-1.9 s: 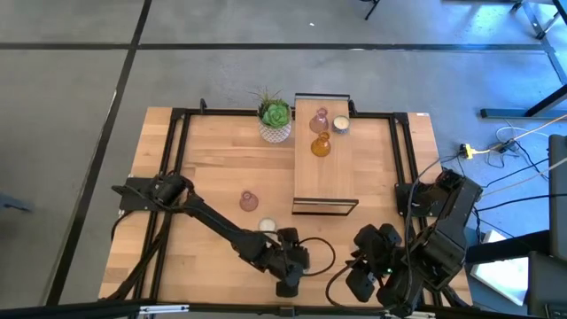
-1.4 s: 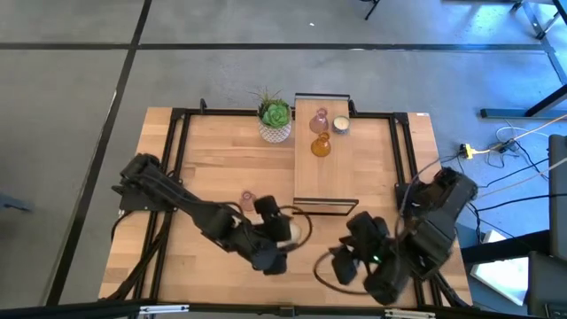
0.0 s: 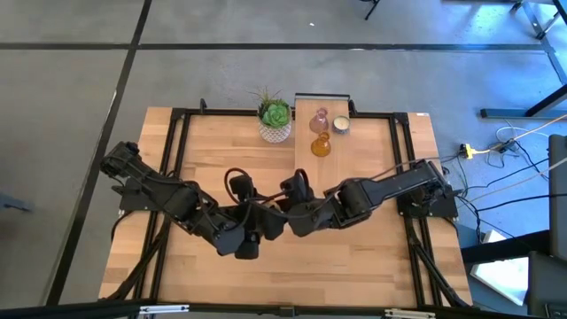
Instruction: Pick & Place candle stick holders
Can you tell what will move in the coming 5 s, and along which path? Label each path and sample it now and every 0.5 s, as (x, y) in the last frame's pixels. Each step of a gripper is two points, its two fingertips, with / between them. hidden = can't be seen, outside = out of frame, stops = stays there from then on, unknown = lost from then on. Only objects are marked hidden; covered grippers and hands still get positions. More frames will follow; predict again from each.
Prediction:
orange candle tin: hidden hidden hidden (252, 221) (250, 217) (249, 218) (262, 235) (287, 236) (338, 188) (353, 158) (349, 151)
robot's left gripper: (275, 199)/(277, 222) (274, 201)/(276, 224) (273, 202)/(274, 226) (262, 206)/(262, 231) (246, 209)/(247, 236) (225, 207)/(227, 235) (211, 200)/(219, 225) (220, 180)/(235, 200) (257, 141)/(274, 155) (270, 133)/(286, 146) (275, 134)/(290, 149)
robot's right gripper: (255, 210)/(269, 201) (253, 214)/(265, 206) (256, 213)/(263, 208) (253, 214)/(259, 209) (241, 214)/(246, 209) (244, 212)/(250, 208) (249, 259)/(253, 253) (280, 235)/(283, 229) (337, 183)/(338, 181) (355, 150)/(359, 151) (345, 148)/(349, 150)

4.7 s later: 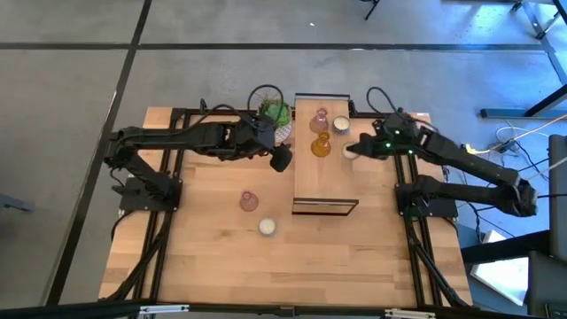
robot's right gripper: (346, 148)/(350, 149) (344, 148)/(349, 150) (339, 149)/(344, 152) (338, 147)/(344, 151) (336, 143)/(342, 146) (336, 142)/(342, 144) (338, 141)/(347, 144) (339, 140)/(347, 142) (339, 137)/(348, 140) (346, 123)/(356, 125) (364, 161)/(365, 155)

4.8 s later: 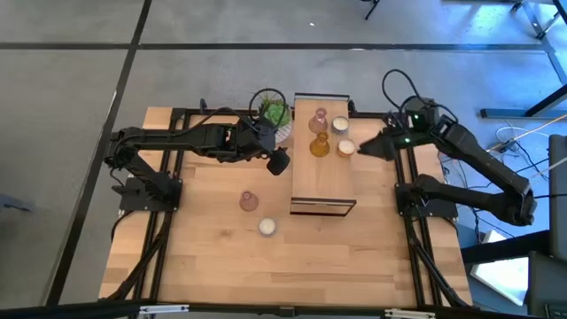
robot's left gripper: (272, 133)/(287, 148) (272, 134)/(287, 149) (271, 134)/(287, 148) (271, 135)/(287, 149) (270, 135)/(286, 149) (270, 134)/(285, 149) (264, 146)/(277, 162) (255, 174)/(262, 192) (228, 187)/(242, 204) (229, 186)/(243, 199) (237, 183)/(248, 194)
robot's right gripper: (355, 150)/(358, 145) (370, 156)/(381, 154) (368, 149)/(368, 149) (359, 149)/(360, 149) (352, 150)/(352, 150) (353, 152)/(353, 152) (358, 163)/(358, 163) (370, 176)/(371, 176) (361, 207)/(367, 206) (334, 231)/(337, 228) (326, 229)/(328, 226)

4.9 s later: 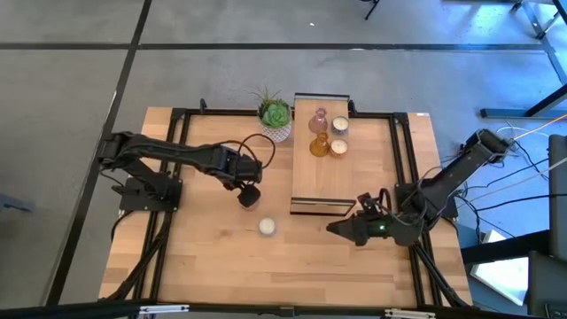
pink glass candlestick holder: (249, 201) (249, 201) (248, 201) (246, 201) (256, 193) (274, 179) (300, 171) (315, 162) (315, 166) (312, 165) (309, 163)
robot's left gripper: (236, 182)/(248, 194) (237, 186)/(247, 197) (241, 189)/(249, 200) (245, 194)/(246, 195) (233, 194)/(234, 195) (263, 169)/(264, 170) (290, 167)/(290, 168) (306, 155)/(307, 156) (307, 159)/(308, 160) (301, 159)/(303, 160) (302, 155)/(303, 156)
robot's right gripper: (327, 228)/(329, 226) (325, 226)/(328, 224) (325, 224)/(328, 221) (325, 222)/(328, 220) (325, 223)/(328, 220) (326, 227)/(328, 224) (342, 229)/(346, 222) (364, 193)/(370, 187) (366, 183)/(372, 177) (366, 179)/(372, 172) (366, 179)/(372, 172)

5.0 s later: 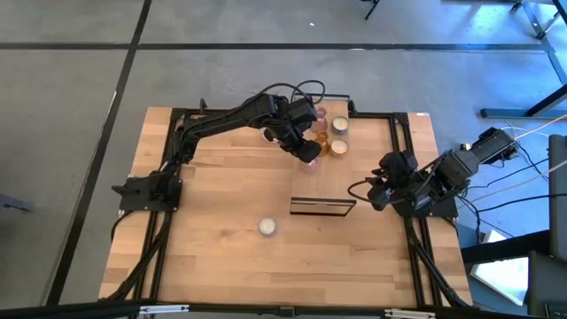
robot's left gripper: (302, 155)/(303, 156) (302, 157)/(304, 158) (302, 154)/(305, 156) (303, 149)/(307, 152) (281, 155)/(282, 155) (290, 164)/(290, 164) (293, 167)/(293, 167) (299, 171)/(299, 171) (298, 163)/(298, 163) (303, 168)/(303, 168) (302, 163)/(302, 163)

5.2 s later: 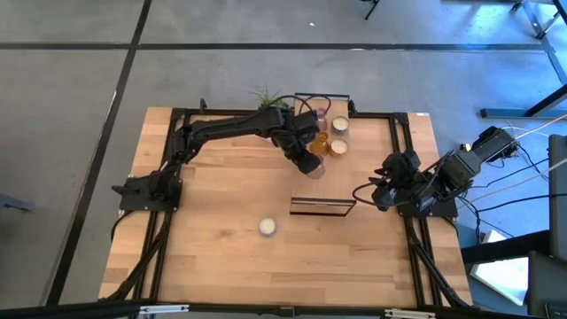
robot's left gripper: (304, 165)/(304, 165) (306, 166)/(306, 166) (308, 166)/(308, 166) (302, 164)/(302, 164) (292, 165)/(292, 165) (271, 192)/(271, 192) (253, 232)/(253, 232) (252, 222)/(252, 222) (255, 220)/(258, 224) stops
robot's right gripper: (369, 179)/(375, 172) (369, 179)/(375, 172) (369, 178)/(375, 171) (369, 178)/(374, 171) (354, 202)/(358, 195) (328, 233)/(332, 227) (326, 251)/(333, 240) (324, 244)/(331, 234) stops

